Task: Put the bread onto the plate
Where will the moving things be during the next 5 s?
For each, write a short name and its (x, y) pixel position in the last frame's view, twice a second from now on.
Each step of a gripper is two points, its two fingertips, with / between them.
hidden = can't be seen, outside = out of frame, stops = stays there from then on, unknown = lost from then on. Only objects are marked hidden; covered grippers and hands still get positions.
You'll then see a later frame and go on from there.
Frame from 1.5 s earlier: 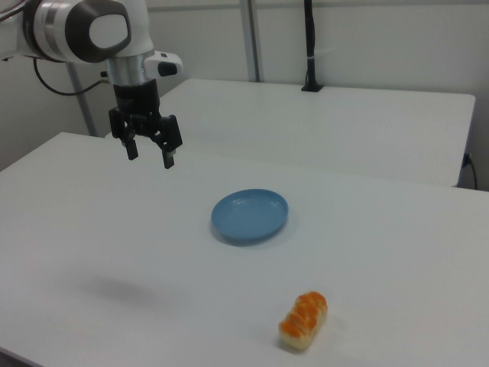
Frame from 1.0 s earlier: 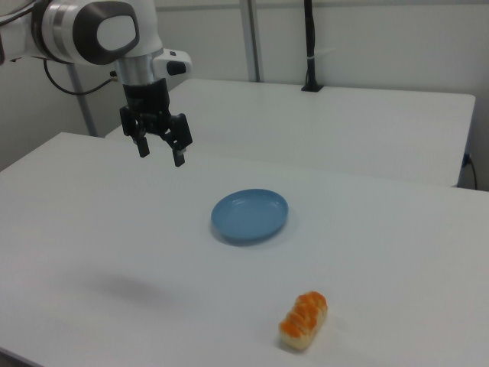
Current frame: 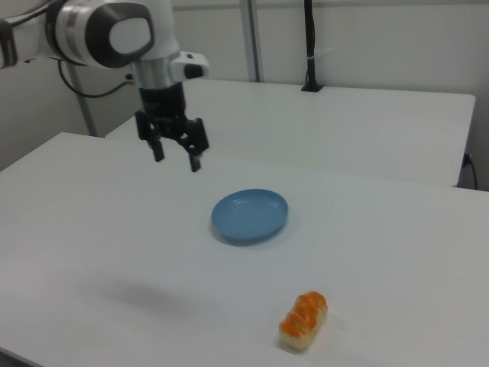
golden bread roll: (303, 320) (303, 320) (303, 320) (303, 319) (301, 306) (299, 292) (289, 272) (272, 246) (255, 219) (249, 209) (249, 209)
gripper: (196, 169)/(163, 160) (259, 219)/(223, 208) (286, 272)/(251, 261) (316, 307)/(277, 297) (323, 320)/(286, 311) (316, 319)/(300, 314) (288, 238)/(273, 233) (259, 206)/(246, 202) (259, 207)/(236, 198) (238, 185)/(211, 174) (183, 156)/(153, 147)

